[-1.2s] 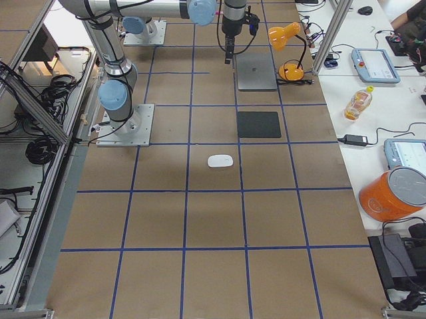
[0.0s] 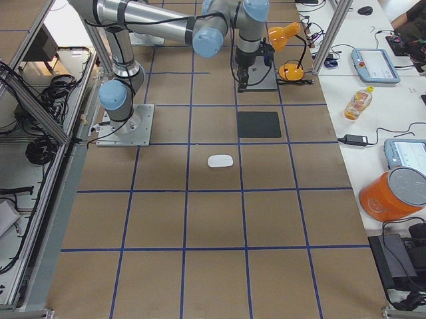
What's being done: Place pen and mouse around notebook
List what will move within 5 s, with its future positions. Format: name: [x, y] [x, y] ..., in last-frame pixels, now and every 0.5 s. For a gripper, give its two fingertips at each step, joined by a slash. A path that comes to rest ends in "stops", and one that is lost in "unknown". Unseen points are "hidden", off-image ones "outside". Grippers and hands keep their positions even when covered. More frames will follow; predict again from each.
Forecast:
white computer mouse: [220, 161] [220, 161] [220, 161] [220, 161] [220, 161] [220, 161] [220, 161] [223, 159] [226, 158] [229, 156] [246, 138]
pink pen: hidden hidden [214, 13] [214, 13] [213, 12] [213, 12] [213, 12] [214, 28] [214, 43] [215, 58] hidden
left gripper: outside outside outside [213, 13]/[213, 10] [213, 14]/[213, 10] [213, 13]/[213, 10] [213, 13]/[213, 11] [213, 28]/[214, 27] [213, 43]/[216, 43] [214, 58]/[217, 59] [211, 64]/[215, 65]
right gripper: [240, 93]/[241, 88] [247, 129]/[247, 124] [248, 156]/[248, 151] [239, 166]/[239, 160] [234, 167]/[234, 160] [232, 168]/[232, 159] [230, 169]/[230, 159] [233, 167]/[233, 157] [236, 165]/[235, 156] [239, 163]/[238, 153] [255, 144]/[254, 136]

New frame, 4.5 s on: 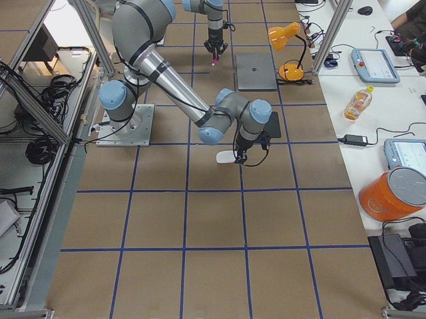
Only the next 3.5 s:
white computer mouse: [228, 157] [245, 139] [261, 121] stops
pink pen: [215, 58] hidden hidden hidden hidden [210, 72] stops
left gripper: [214, 58]/[217, 58] [211, 64]/[215, 65] [208, 69]/[213, 71] [212, 52]/[215, 52] [216, 31]/[218, 28] [219, 17]/[219, 14] outside outside
right gripper: [238, 163]/[238, 154] [255, 145]/[254, 136] [271, 127]/[270, 119] [272, 123]/[272, 115] [270, 123]/[271, 115] [263, 111]/[265, 104] [245, 83]/[246, 78] [226, 64]/[227, 60]

